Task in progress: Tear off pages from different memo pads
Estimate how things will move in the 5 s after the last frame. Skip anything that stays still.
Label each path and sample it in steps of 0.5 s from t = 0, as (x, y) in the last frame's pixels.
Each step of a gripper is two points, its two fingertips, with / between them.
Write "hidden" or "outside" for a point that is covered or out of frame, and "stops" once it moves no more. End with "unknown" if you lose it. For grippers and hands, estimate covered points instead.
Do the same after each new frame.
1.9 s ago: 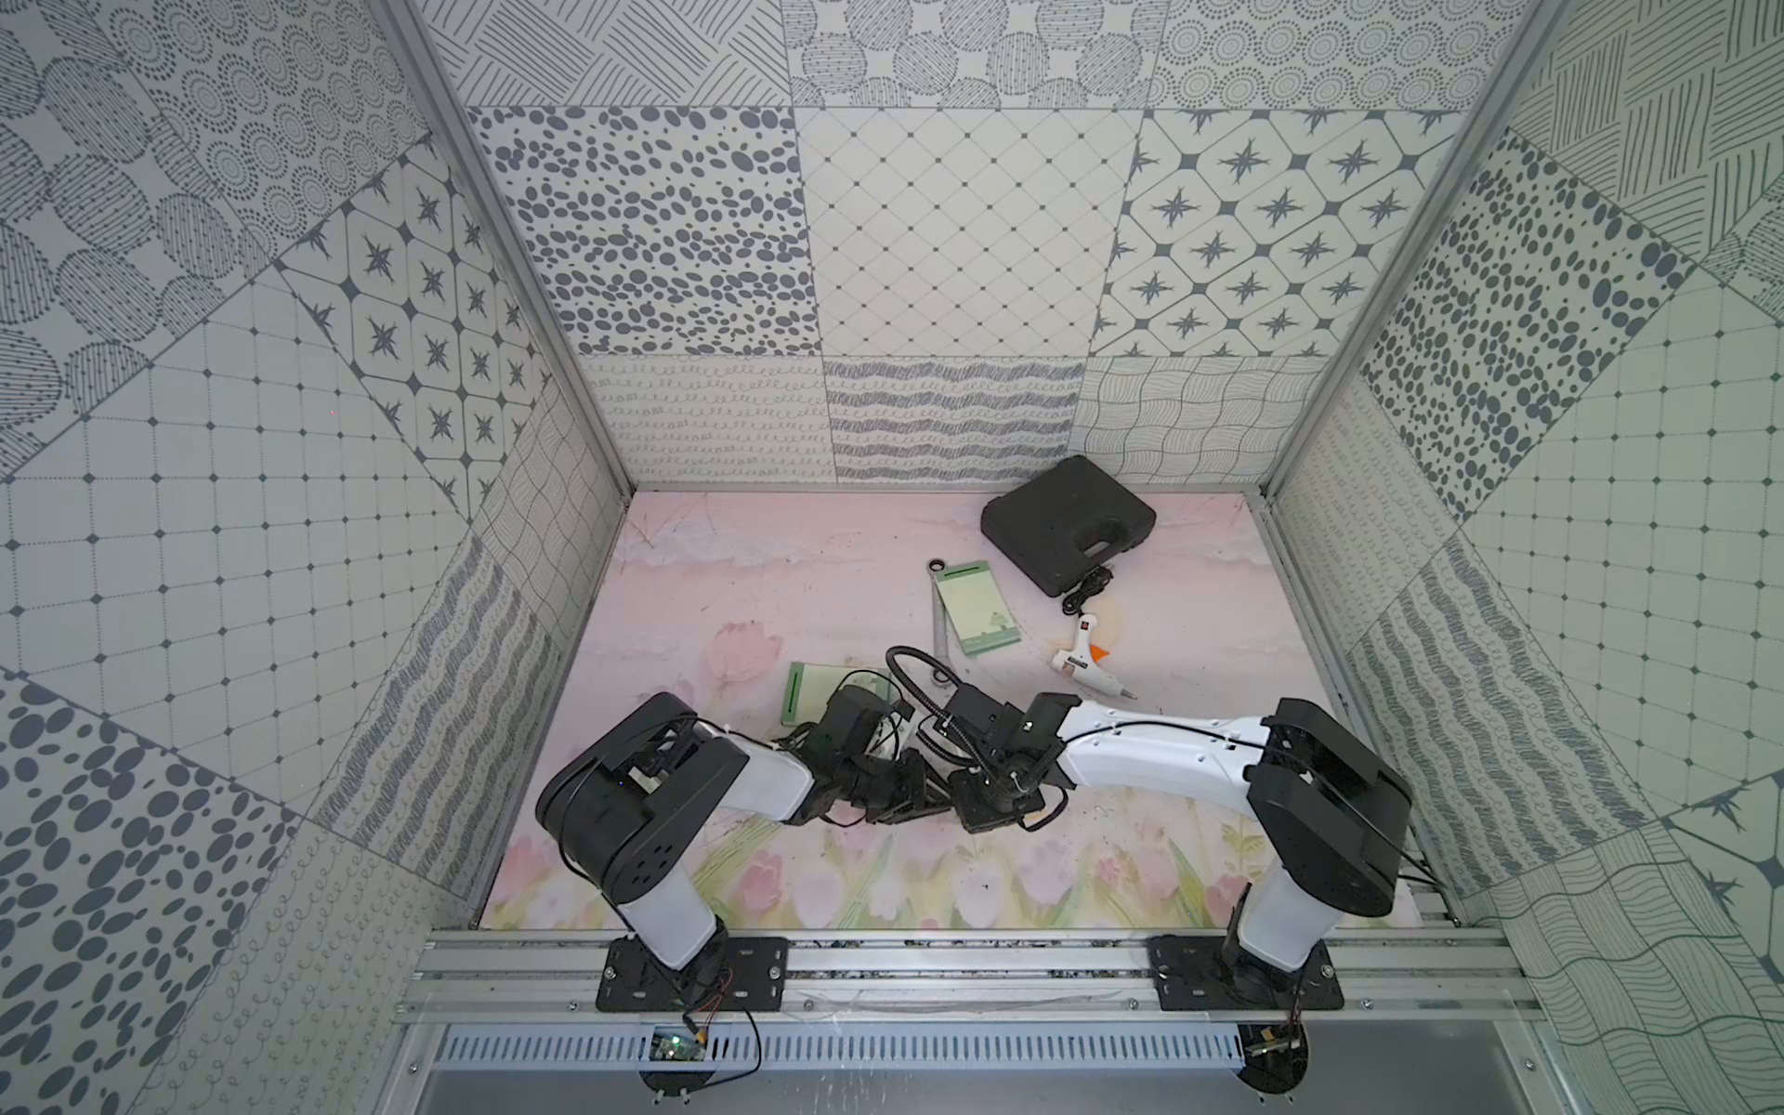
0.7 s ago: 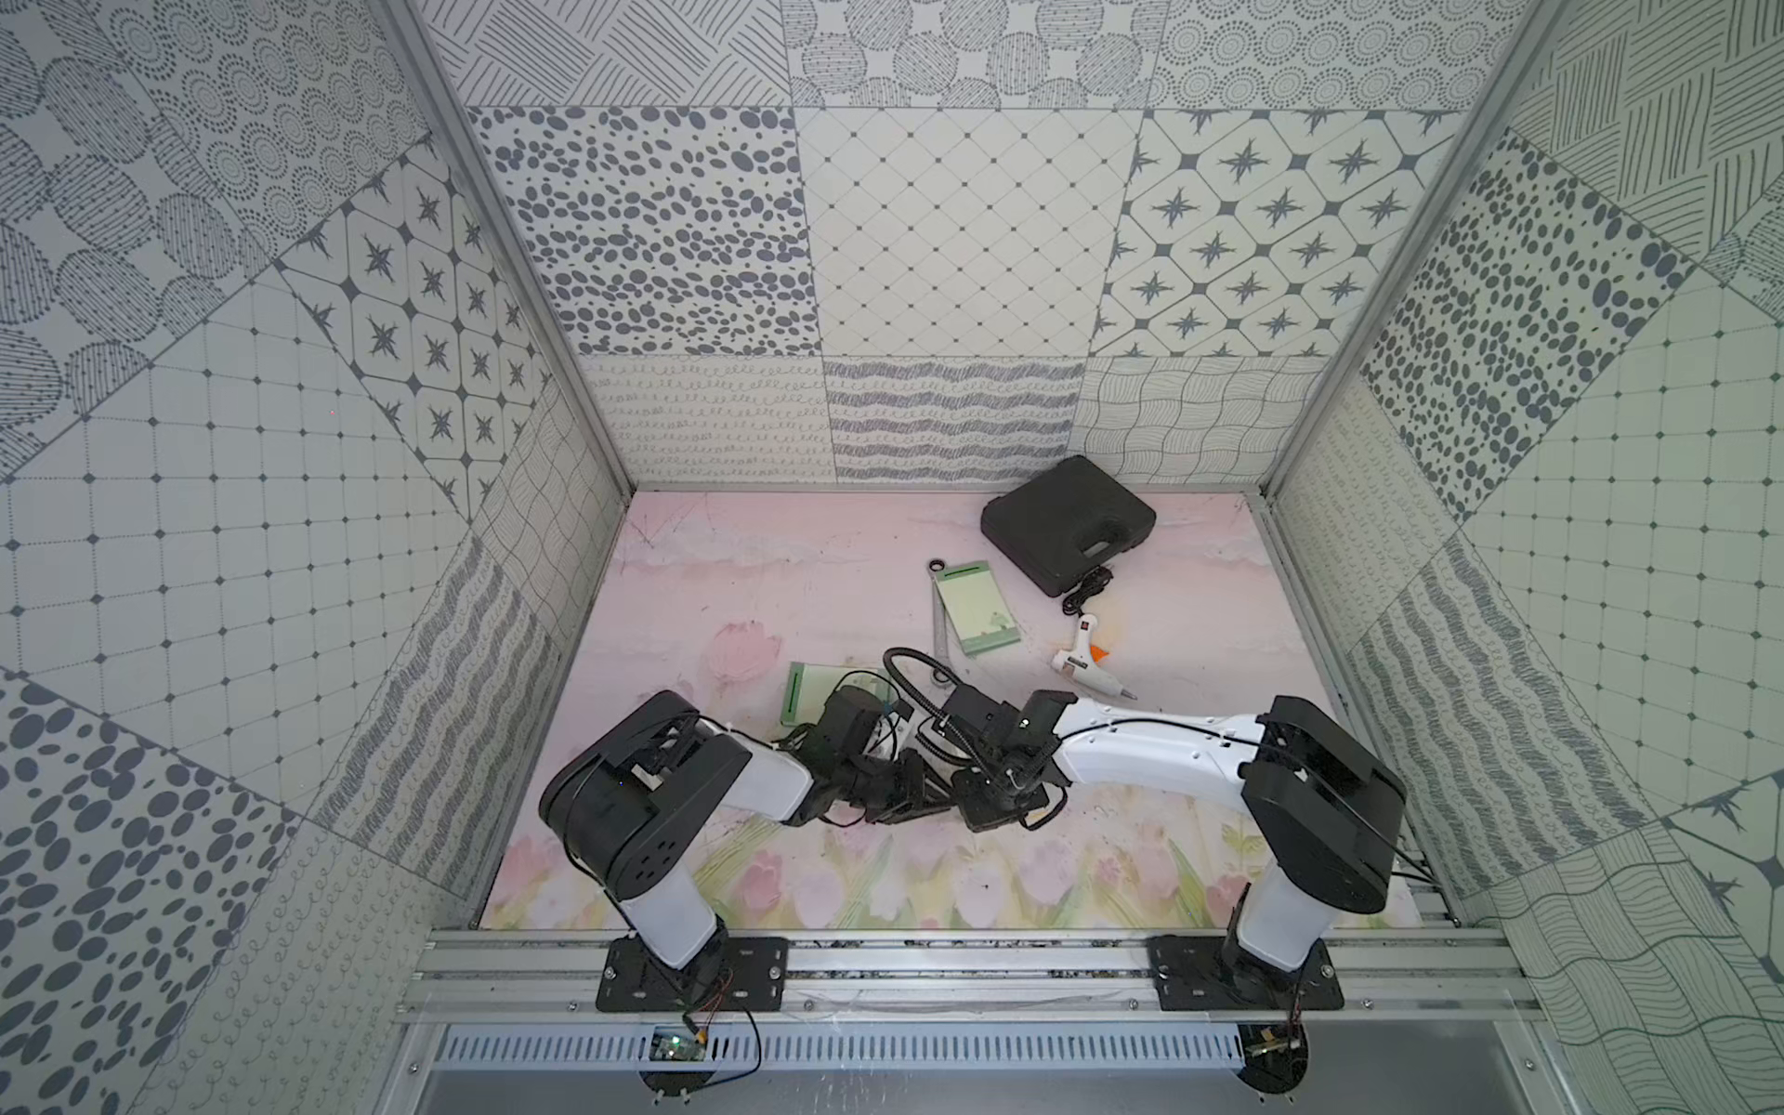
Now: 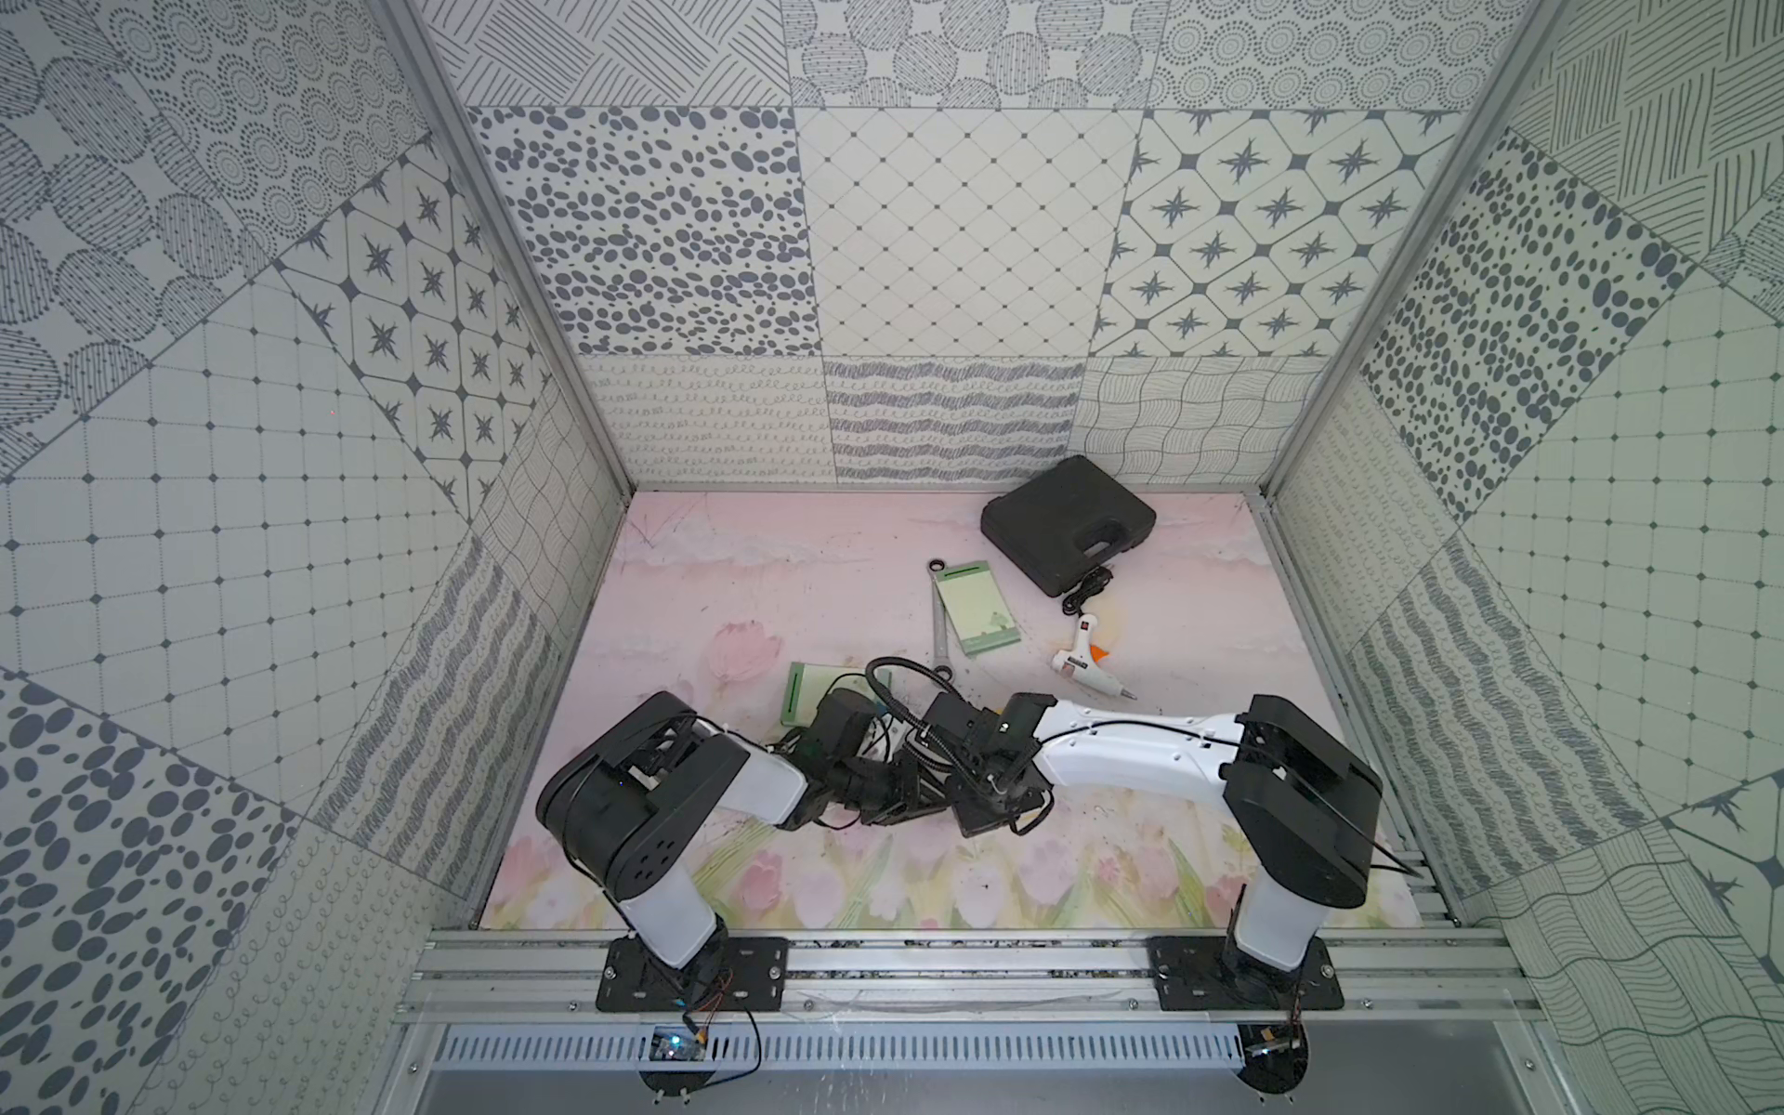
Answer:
robot's right gripper: (980, 818)/(982, 818) (970, 812)/(972, 812) (970, 809)/(971, 809) (978, 808)/(979, 808) (978, 807)/(992, 806) (998, 786)/(1047, 793) (1001, 787)/(1051, 798) (993, 792)/(1041, 805) stops

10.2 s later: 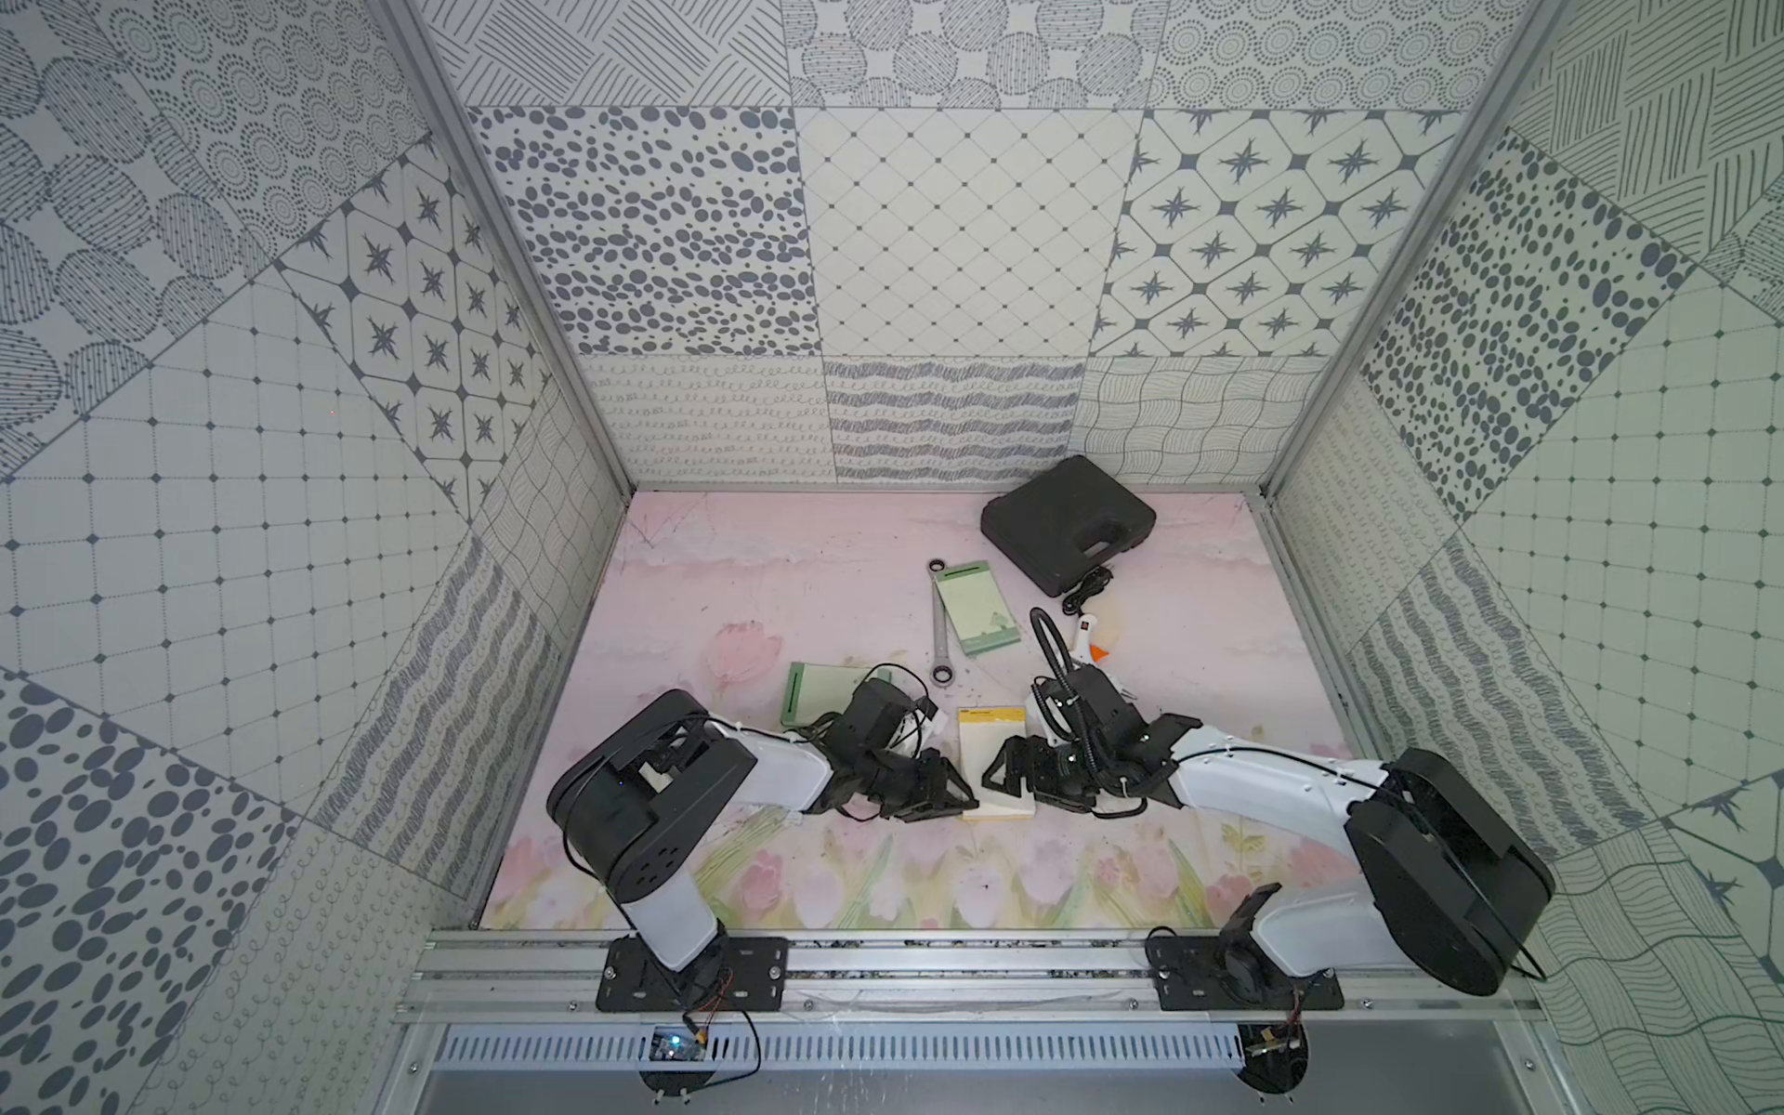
yellow-topped memo pad: (995, 761) (1013, 757) (1026, 747) (1034, 741) (1034, 741) (1034, 741) (1028, 743) (1002, 742) stops
white memo page: (995, 767) (1013, 763) (1026, 749) (1034, 744) (1034, 742) (1034, 736) (1031, 729) (1020, 712) (1015, 702) stops
robot's left gripper: (963, 809)/(978, 804) (978, 798)/(995, 791) (992, 779)/(1011, 772) (995, 772)/(1016, 764) (996, 770)/(1017, 762) (995, 771)/(1016, 763) (978, 757)/(1000, 749) (973, 726)/(997, 720) (975, 730)/(991, 726) (988, 731)/(992, 729) (993, 729)/(996, 727)
robot's right gripper: (983, 784)/(1028, 796) (994, 798)/(1046, 803) (1008, 783)/(1066, 780) (1019, 777)/(1072, 758) (1027, 786)/(1060, 765) (1043, 737)/(1063, 728) (1042, 736)/(1044, 735) (1033, 693)/(1035, 692) (1026, 690)/(1027, 689) (1031, 691)/(1032, 689) (1047, 689)/(1048, 688)

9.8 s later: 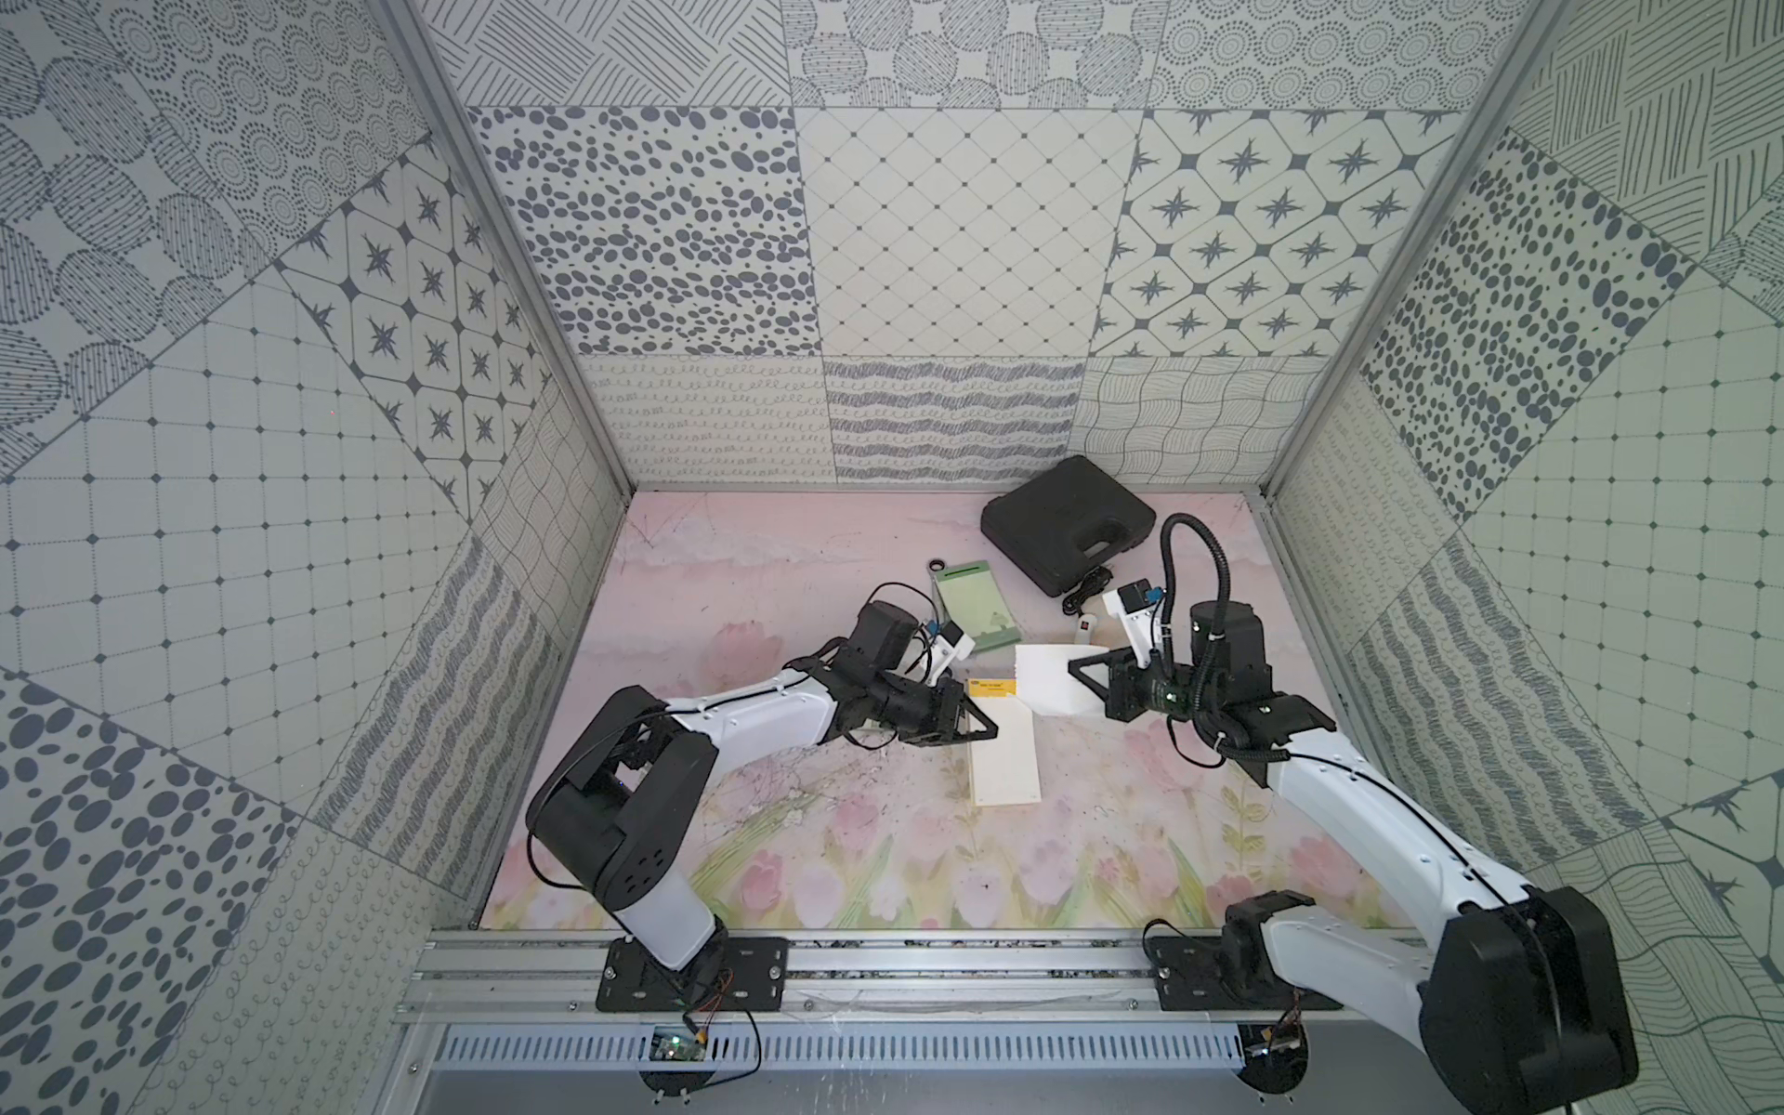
yellow-topped memo pad: (1001, 741) (995, 750) (1023, 694) (1056, 677) (961, 646) (853, 616) (775, 599) stops
white memo page: (1062, 677) (1107, 655) (1182, 647) hidden hidden (1218, 647) stops
robot's left gripper: (991, 735)/(995, 734) (985, 742)/(989, 741) (1012, 686)/(1016, 685) (1048, 673)/(1053, 672) (985, 666)/(990, 664) (826, 600)/(830, 597) (748, 607)/(763, 587) (762, 666)/(789, 642) (776, 760)/(811, 731) (789, 771)/(823, 744) (796, 773)/(829, 747)
robot's right gripper: (1072, 665)/(1073, 664) (1106, 642)/(1107, 642) (1176, 622)/(1178, 621) (1213, 614)/(1218, 612) (1130, 604)/(1182, 595) (1011, 659)/(1051, 651) (985, 665)/(1021, 659) (905, 651)/(930, 643) (848, 678)/(879, 666) (857, 717)/(877, 701) (881, 731)/(897, 720)

